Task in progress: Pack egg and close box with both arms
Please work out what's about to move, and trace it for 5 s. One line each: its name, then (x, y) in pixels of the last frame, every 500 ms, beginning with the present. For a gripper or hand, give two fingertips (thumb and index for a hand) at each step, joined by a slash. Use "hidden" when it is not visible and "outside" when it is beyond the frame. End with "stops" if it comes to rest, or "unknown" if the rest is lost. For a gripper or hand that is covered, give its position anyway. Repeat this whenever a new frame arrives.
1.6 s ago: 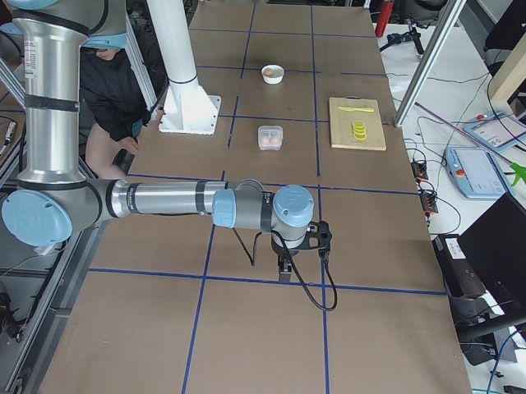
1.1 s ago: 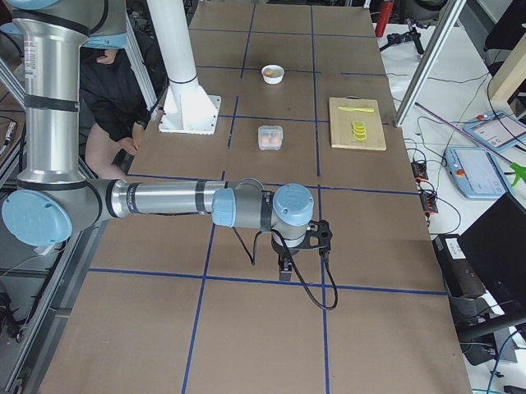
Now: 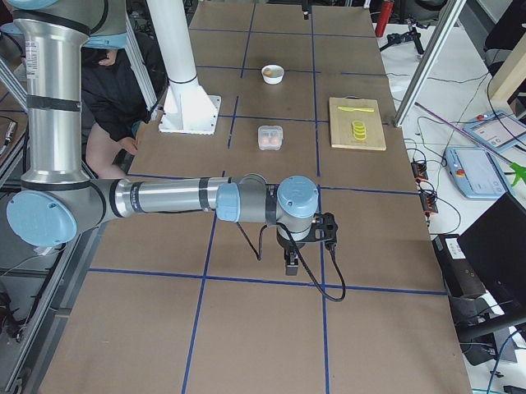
robot's left gripper: (311, 11)/(308, 17) (288, 40)/(291, 47) (278, 52)/(283, 60) (275, 57)/(280, 65) (275, 60)/(279, 67) (272, 63)/(275, 70) (270, 65)/(273, 72) (268, 66)/(271, 74) stops

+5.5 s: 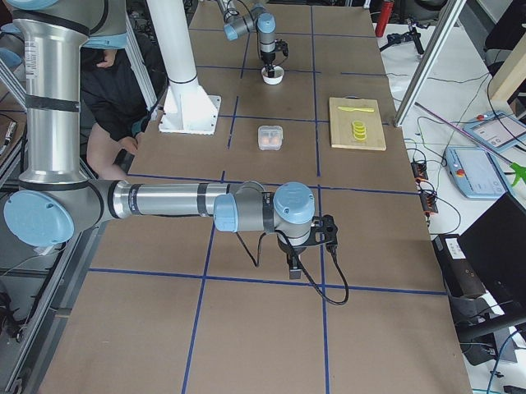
brown egg: (269, 73) (271, 70) (273, 66) (273, 77) (271, 90) (267, 103) (263, 116) (262, 125) (264, 128) (266, 131) (265, 134)
human hand on the left: (136, 144)/(138, 152) (137, 144)/(138, 152) (137, 144)/(138, 152) (114, 151)/(112, 161) (97, 155)/(93, 166) (97, 151)/(93, 162) (96, 147)/(92, 157) (98, 142)/(92, 152) (104, 137)/(93, 146) (107, 136)/(93, 146) (101, 153)/(90, 165)
human hand on the right: (104, 60)/(96, 65) (105, 60)/(97, 65) (105, 60)/(98, 65) (107, 62)/(101, 68) (107, 62)/(102, 68) (105, 58)/(100, 62) (103, 54)/(97, 57) (109, 66)/(104, 69) (126, 101)/(122, 107) (133, 115)/(131, 124) (110, 60)/(111, 69)
robot's left gripper: (269, 71)/(272, 78) (270, 67)/(273, 74) (275, 60)/(278, 66) (277, 68)/(281, 72) (270, 94)/(275, 96) (261, 118)/(265, 119) (260, 123)/(263, 124) (265, 123)/(269, 124) (268, 125)/(271, 125) (267, 123)/(272, 123) (277, 112)/(282, 112)

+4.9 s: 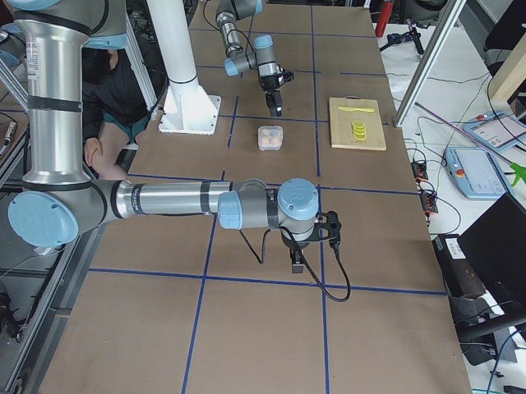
human hand on the left: (101, 153)/(90, 165) outside outside outside outside outside (127, 126)/(127, 134) (128, 125)/(128, 133) outside outside (130, 138)/(127, 146)
human hand on the right: (110, 60)/(111, 69) outside outside outside outside outside (128, 121)/(131, 131) (131, 117)/(135, 127) outside outside (132, 133)/(136, 142)
robot's left gripper: (275, 114)/(280, 115) (284, 89)/(288, 91) (299, 56)/(301, 60) (307, 38)/(308, 43) (311, 32)/(311, 38) (313, 28)/(313, 34) (311, 27)/(311, 34) (309, 23)/(305, 31) (317, 6)/(311, 14) outside outside
robot's right gripper: (294, 236)/(296, 265) (298, 202)/(297, 228) (295, 175)/(292, 196) (278, 161)/(278, 163) (268, 146)/(268, 146) (264, 122)/(264, 122) (267, 98)/(267, 103) (282, 79)/(279, 97) (306, 101)/(306, 119) (310, 160)/(318, 178) (298, 213)/(307, 238)

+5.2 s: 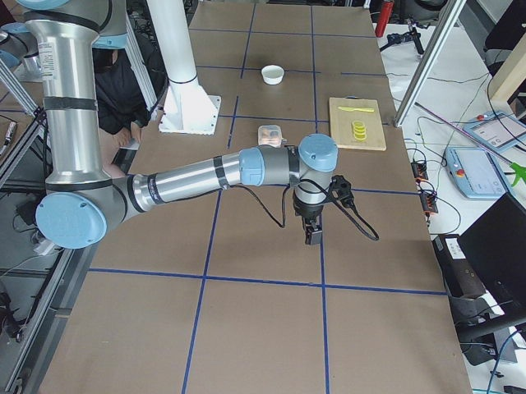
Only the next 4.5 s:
human hand on the left: (130, 138)/(127, 146) (130, 137)/(128, 145) (130, 136)/(129, 145) (130, 137)/(130, 145) (130, 138)/(131, 146) (126, 142)/(126, 150) (111, 151)/(111, 160) (97, 160)/(96, 169) (96, 157)/(91, 167) (98, 152)/(87, 163)
human hand on the right: (132, 133)/(136, 142) (131, 133)/(135, 142) (131, 134)/(134, 143) (131, 134)/(134, 143) (131, 135)/(134, 144) (128, 125)/(131, 134) (120, 94)/(122, 102) (112, 63)/(112, 70) outside outside
robot's right gripper: (298, 217)/(307, 243) (284, 239)/(288, 267) (275, 250)/(278, 279) (275, 251)/(278, 281) (280, 250)/(282, 280) (283, 253)/(284, 283) stops

